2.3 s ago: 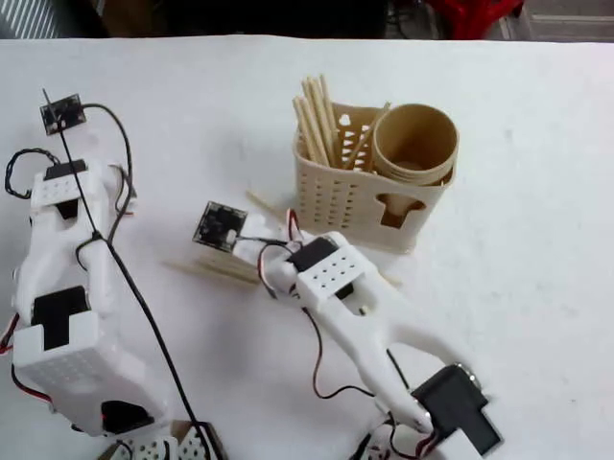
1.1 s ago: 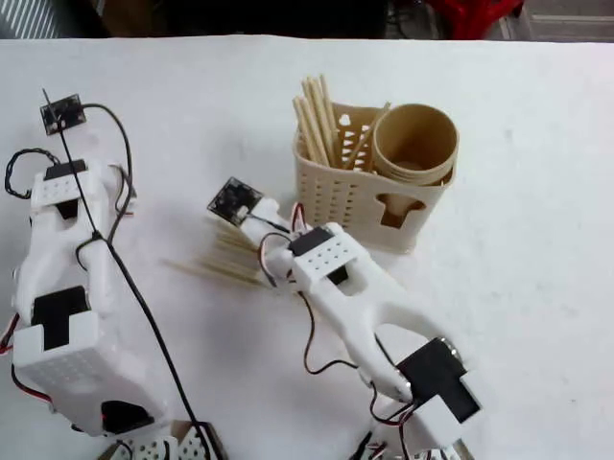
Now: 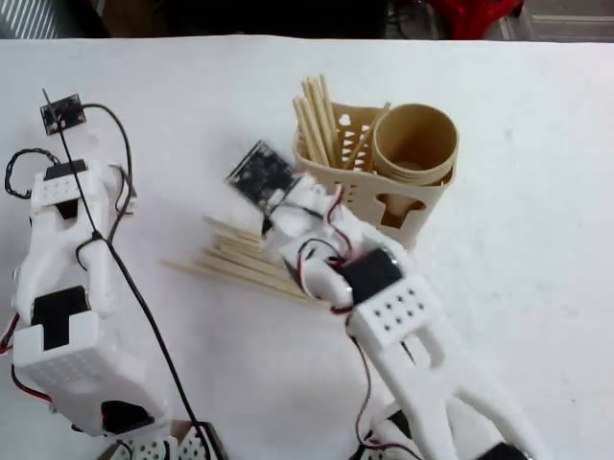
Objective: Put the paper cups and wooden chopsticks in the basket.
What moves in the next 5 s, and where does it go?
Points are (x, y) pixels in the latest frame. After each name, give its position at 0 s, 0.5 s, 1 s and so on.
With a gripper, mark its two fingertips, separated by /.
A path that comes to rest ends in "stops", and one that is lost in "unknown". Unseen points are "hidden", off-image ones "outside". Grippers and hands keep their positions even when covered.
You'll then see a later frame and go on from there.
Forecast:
wooden chopstick: (309, 239) (267, 86) (307, 93) (314, 159) stops
wooden chopstick: (319, 245) (319, 245) (319, 245) (319, 245) (319, 245) (319, 245) (315, 244) (304, 261) (297, 270) stops
right gripper: (293, 232)/(298, 226) (241, 54)/(253, 45) (283, 37)/(300, 33) (285, 85)/(309, 70) (268, 269)/(280, 243) (311, 261)/(325, 241) (309, 259)/(322, 240) (305, 277)/(315, 256) (305, 295)/(311, 274) (300, 299)/(306, 278) (265, 301)/(271, 280)

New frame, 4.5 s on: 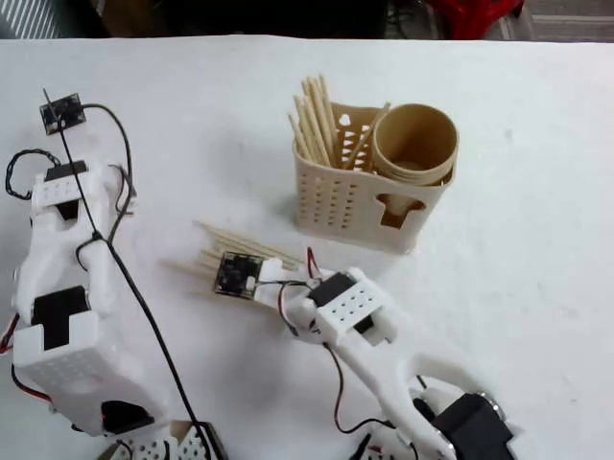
wooden chopstick: (276, 287) (276, 287) (274, 297) hidden (307, 202) (333, 85) (356, 128) (369, 153) stops
right gripper: (300, 299)/(306, 278) (265, 301)/(271, 280) (258, 296)/(261, 288) (270, 278)/(274, 271) (293, 194)/(300, 187) (317, 54)/(331, 50) (322, 82)/(347, 73) (309, 159)/(336, 143) (257, 292)/(268, 265) (257, 310)/(263, 283) (272, 290)/(281, 265)

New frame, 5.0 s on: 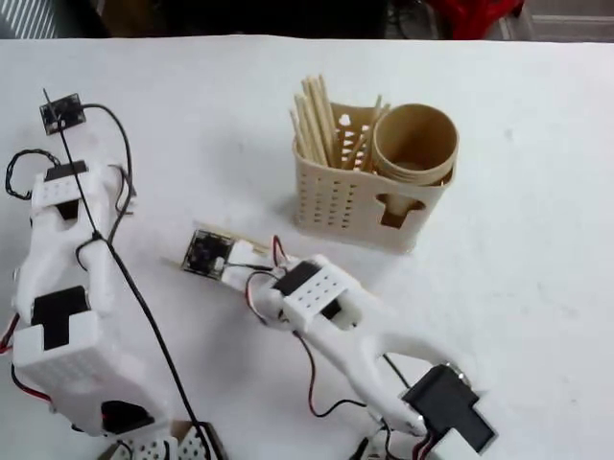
wooden chopstick: (288, 266) (288, 266) (289, 266) (286, 249) (253, 161) (234, 146) (226, 178) (217, 210) (213, 222) stops
wooden chopstick: (297, 270) (299, 270) (305, 269) (302, 255) (275, 177) (265, 154) (268, 167) (270, 180) (272, 185) stops
left gripper: (88, 213)/(111, 208) (88, 213)/(111, 208) (88, 213)/(111, 208) (88, 213)/(111, 208) (88, 213)/(111, 208) (88, 213)/(111, 208) (88, 213)/(111, 208) (88, 213)/(111, 208) (107, 195)/(142, 189) (143, 178)/(192, 172) (153, 206)/(194, 193)
right gripper: (272, 290)/(281, 265) (273, 282)/(281, 265) (289, 269)/(293, 262) (286, 254)/(291, 245) (253, 171)/(264, 159) (249, 159)/(263, 145) (265, 195)/(280, 178) (281, 230)/(297, 212) (328, 275)/(343, 259) (367, 311)/(382, 300) (362, 319)/(377, 307)

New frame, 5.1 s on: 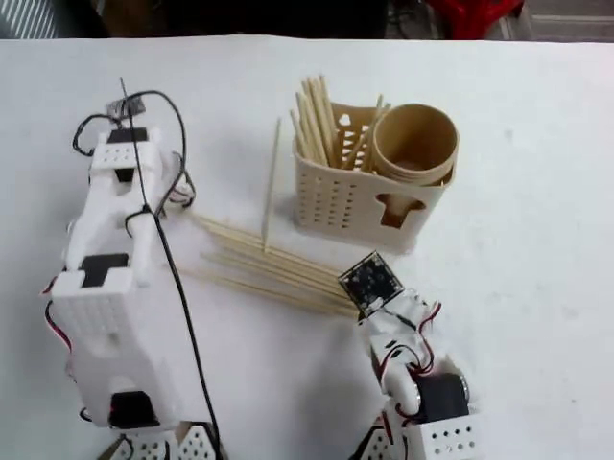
wooden chopstick: (211, 223) (171, 218) (148, 155) (210, 81) (335, 77) (373, 106) (360, 142) (358, 147) stops
wooden chopstick: (272, 185) (272, 187) (272, 187) (272, 187) (272, 187) hidden hidden (272, 187) (272, 187) (272, 187) (255, 183)
bunch of wooden chopsticks: (276, 273) (271, 293) (267, 299) stops
left gripper: (153, 213)/(192, 198) (161, 208)/(169, 204) (139, 145)/(148, 142) (205, 81)/(215, 81) (332, 84)/(341, 88) (372, 98)/(383, 103) (351, 103)/(370, 111) (309, 86)/(335, 92) (238, 102)/(268, 105) (234, 150)/(262, 152) (242, 171)/(264, 173)

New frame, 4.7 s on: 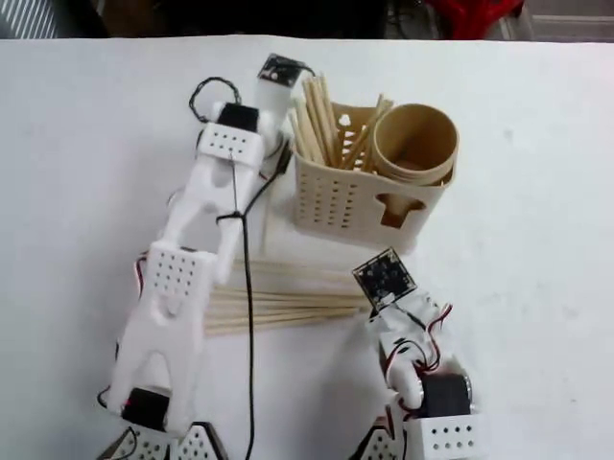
wooden chopstick: (272, 187) (244, 181) (216, 174) (202, 172) (210, 176) (284, 132) (376, 75) (350, 73) (324, 72) stops
left gripper: (256, 172)/(282, 174) (233, 170)/(253, 172) (210, 168)/(223, 169) (200, 169)/(209, 170) (209, 173)/(219, 176) (279, 132)/(288, 136) (365, 79)/(372, 84) (339, 86)/(348, 90) (314, 93)/(323, 95) stops

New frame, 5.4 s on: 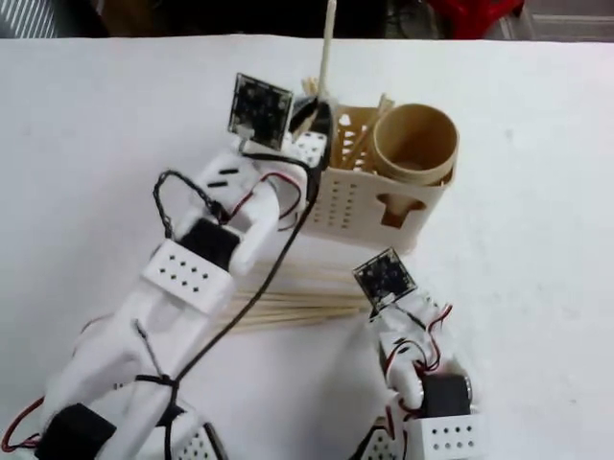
wooden chopstick: (323, 72) (317, 118) (311, 165) stops
left gripper: (314, 97)/(323, 100) (188, 87)/(230, 81) (62, 77)/(137, 63) (54, 156)/(111, 138) (46, 235)/(84, 213) (40, 244)/(69, 218) (48, 240)/(81, 213) stops
right gripper: (370, 319)/(386, 308) (370, 319)/(386, 308) (370, 319)/(386, 308) (351, 322)/(364, 307) (332, 326)/(342, 307) (266, 328)/(267, 305) (271, 331)/(271, 308) (278, 324)/(279, 304) (279, 316)/(281, 297) (279, 308)/(282, 289) (275, 294)/(279, 275)

